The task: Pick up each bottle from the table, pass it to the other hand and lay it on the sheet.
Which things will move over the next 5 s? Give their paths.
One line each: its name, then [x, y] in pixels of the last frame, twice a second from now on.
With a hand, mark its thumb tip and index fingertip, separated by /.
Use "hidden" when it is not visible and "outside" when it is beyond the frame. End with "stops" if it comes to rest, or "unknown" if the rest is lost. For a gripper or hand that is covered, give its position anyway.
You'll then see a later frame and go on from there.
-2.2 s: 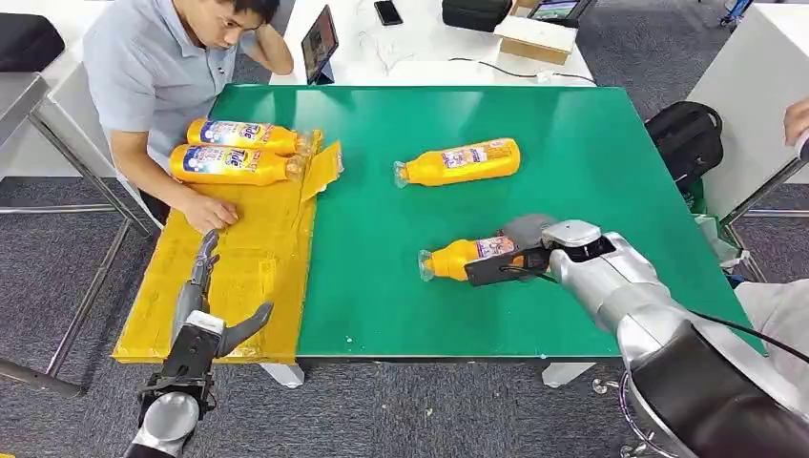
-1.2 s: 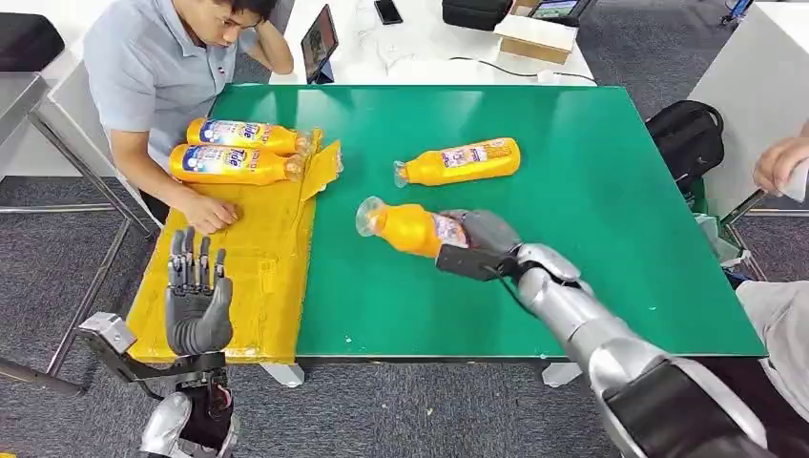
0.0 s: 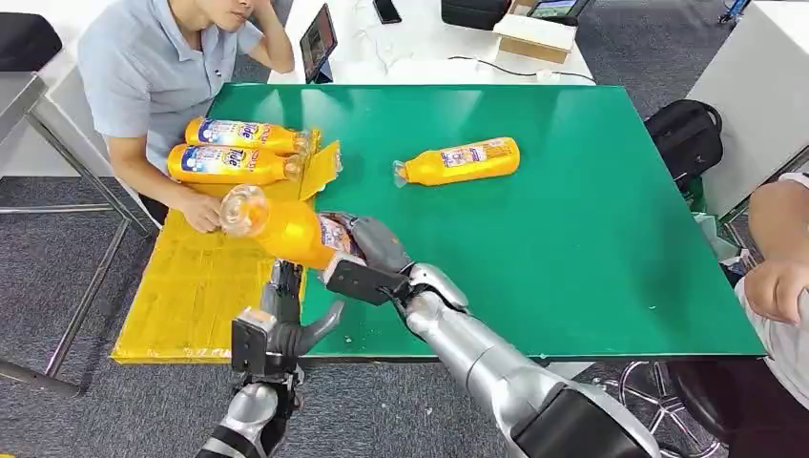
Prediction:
orange detergent bottle: [296, 233] [273, 266] [275, 264] [275, 261] [271, 254] [265, 242] [259, 230] [261, 249] [264, 260] stops
left robot hand: [340, 302]/[283, 244] [319, 287]/[275, 221] [315, 281]/[282, 229] [311, 275]/[290, 232] [301, 270]/[284, 225] [287, 264]/[273, 217] [273, 258]/[261, 208] [277, 275]/[274, 226] [289, 286]/[282, 235] [302, 289]/[281, 233] [316, 292]/[281, 230]
right robot hand: [332, 272]/[321, 215] [311, 302]/[298, 245] [310, 311]/[295, 242] [310, 318]/[298, 238] [313, 321]/[304, 233] [317, 324]/[310, 226] [320, 327]/[315, 220] [340, 334]/[335, 231] [361, 331]/[357, 234] [379, 323]/[378, 230] [397, 315]/[399, 226]
human hand (person in blue shirt) on the left: [225, 205]/[227, 220] [232, 205]/[236, 218] [232, 205]/[236, 218] [230, 204]/[234, 217] [217, 202]/[220, 216] [196, 199]/[197, 214] [176, 197]/[174, 213] [173, 197]/[171, 213] [220, 190]/[221, 204] [298, 178]/[303, 190] [376, 167]/[386, 175]
human hand (person in white shirt) on the right: [777, 307]/[751, 304] [778, 316]/[751, 311] [784, 297]/[761, 294] [789, 252]/[772, 245] [789, 225]/[775, 217] [788, 216]/[770, 211] [787, 207]/[766, 204] [776, 193]/[754, 192] [772, 177]/[749, 182] [772, 159]/[750, 172] [773, 141]/[751, 163]

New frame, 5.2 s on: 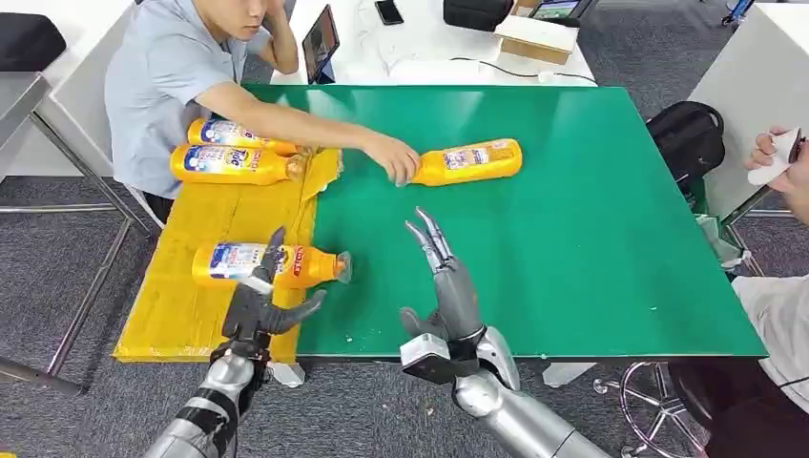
orange detergent bottle: [268, 264] [268, 264] [268, 264] [268, 264] [242, 226] [221, 199] [220, 195] [222, 194] [229, 191] stops
orange detergent bottle: [461, 162] [458, 199] [455, 235] [453, 272] [453, 262] [453, 257] [453, 263] [453, 264] [456, 266] [465, 269] [473, 258]
left robot hand: [321, 294]/[281, 229] [279, 296]/[218, 246] [237, 299]/[156, 263] [195, 301]/[94, 280] [215, 284]/[120, 241] [225, 267]/[130, 209] [240, 253]/[147, 187] [247, 254]/[159, 189] [253, 253]/[169, 186] [262, 244]/[185, 172] [265, 245]/[191, 170]
right robot hand: [404, 311]/[407, 224] [426, 305]/[434, 225] [448, 299]/[462, 226] [470, 294]/[489, 228] [473, 287]/[483, 221] [466, 283]/[468, 215] [426, 237]/[429, 176] [429, 257]/[429, 189] [444, 280]/[436, 217] [480, 298]/[464, 240] [521, 293]/[506, 235]
human hand (person in blue shirt) on the left: [407, 162]/[418, 170] [384, 188]/[388, 204] [361, 214]/[359, 238] [338, 240]/[329, 272] [292, 206]/[285, 239] [257, 177]/[254, 213] [257, 173]/[255, 204] [259, 173]/[255, 201] [245, 160]/[244, 183] [176, 127]/[174, 139] [174, 173]/[180, 185]
human hand (person in blue shirt) on the right: [267, 11]/[269, 0] [261, 9]/[264, 0] [255, 6]/[259, 0] [249, 4]/[254, 0] [246, 3]/[250, 0] [243, 3]/[247, 0] [241, 3]/[245, 0] [240, 3]/[244, 0] [231, 3]/[234, 0] [204, 7]/[202, 7] [162, 16]/[148, 30]
human hand (person in white shirt) on the right: [774, 134]/[751, 159] [774, 135]/[749, 149] [774, 137]/[747, 139] [775, 138]/[746, 129] [784, 137]/[761, 136] [794, 137]/[779, 137] [795, 159]/[757, 157] [798, 176]/[762, 176] [802, 167]/[783, 170] [806, 148]/[795, 151] [807, 153]/[796, 154]

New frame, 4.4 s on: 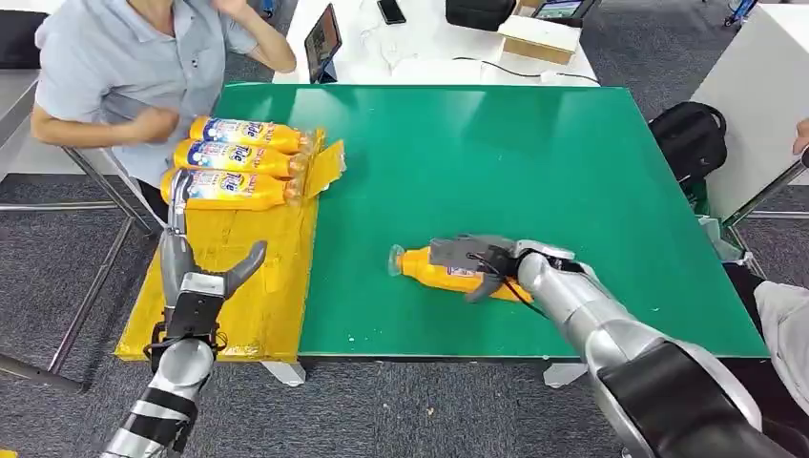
orange detergent bottle: [463, 272] [475, 259] [463, 253] [450, 247] [434, 228] [419, 225] [356, 261] [331, 275] [318, 281] [310, 285] [308, 283]
left robot hand: [262, 244]/[183, 172] [265, 245]/[191, 170] [265, 244]/[189, 171] [264, 243]/[188, 173] [253, 248]/[176, 182] [262, 268]/[188, 206] [318, 306]/[260, 242] [334, 309]/[287, 247] [337, 303]/[300, 244] [339, 301]/[308, 242] [337, 299]/[309, 242]
right robot hand: [469, 299]/[453, 242] [525, 294]/[508, 235] [509, 289]/[497, 233] [494, 284]/[486, 231] [467, 274]/[469, 220] [428, 287]/[449, 234] [374, 321]/[389, 255] [356, 331]/[362, 263] [347, 334]/[345, 267] [340, 336]/[331, 266] [337, 337]/[325, 259]
human hand (person in blue shirt) on the left: [177, 115]/[173, 128] [174, 173]/[180, 185] [174, 173]/[180, 185] [174, 173]/[180, 185] [174, 175]/[180, 188] [176, 174]/[183, 185] [180, 167]/[186, 181] stops
human hand (person in blue shirt) on the right: [215, 5]/[216, 0] [161, 16]/[145, 33] [166, 15]/[159, 21] [171, 13]/[172, 9] [183, 12]/[186, 4] [189, 71]/[184, 79] [196, 101]/[189, 114] stops
human hand (person in white shirt) on the right: [806, 147]/[795, 149] [806, 154]/[795, 156] [807, 147]/[798, 146] [807, 140]/[800, 137] [799, 181]/[779, 166] [801, 226]/[784, 218] [800, 257]/[779, 248] [802, 270]/[785, 261] [806, 278]/[794, 270] [807, 275]/[801, 267] [802, 246]/[781, 241]

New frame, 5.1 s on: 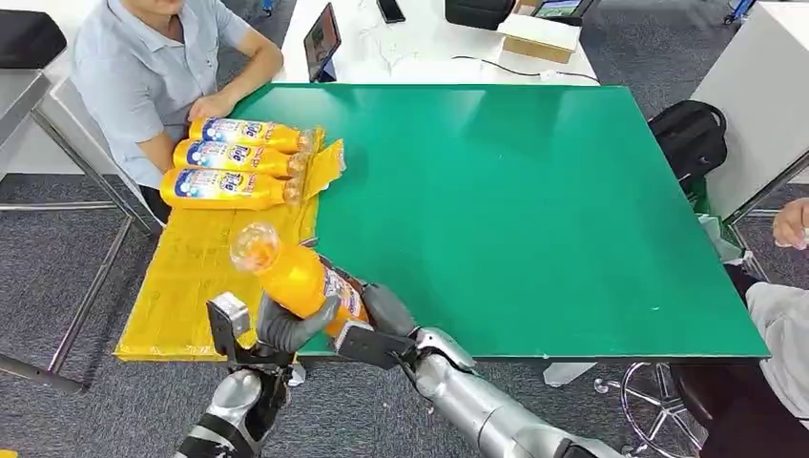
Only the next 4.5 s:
orange detergent bottle: [307, 282] [240, 257] [186, 256] [189, 254] [206, 252] [234, 262] [251, 273] stops
left robot hand: [336, 299]/[310, 242] [254, 258]/[233, 213] [226, 256]/[177, 218] [220, 267]/[201, 219] [229, 274]/[231, 223] [255, 285]/[265, 232] [277, 300]/[289, 236] [294, 290]/[275, 217] [266, 245]/[203, 181] [238, 270]/[144, 215]
right robot hand: [336, 337]/[324, 258] [335, 349]/[345, 252] [416, 328]/[403, 249] [410, 327]/[400, 249] [400, 329]/[394, 251] [404, 323]/[390, 248] [419, 310]/[393, 241] [433, 298]/[417, 230] [440, 283]/[495, 205] [497, 272]/[603, 222]
human hand (person in blue shirt) on the left: [181, 166]/[187, 180] [181, 166]/[187, 180] [181, 166]/[187, 180] [181, 166]/[187, 180] [181, 166]/[187, 180] [181, 166]/[187, 180] [181, 166]/[187, 180] [181, 167]/[187, 180] [197, 100]/[197, 117] [290, 66]/[296, 78]
human hand (person in white shirt) on the right: [800, 240]/[776, 235] [786, 218]/[766, 218] [790, 213]/[772, 215] [792, 216]/[772, 217] [791, 216]/[772, 217] [787, 215]/[769, 217] [786, 212]/[768, 214] [798, 199]/[782, 201] outside outside
human hand (person in white shirt) on the left: outside outside [805, 388]/[789, 393] [777, 331]/[752, 337] [784, 300]/[755, 311] [796, 295]/[770, 311] [796, 296]/[772, 312] outside outside outside

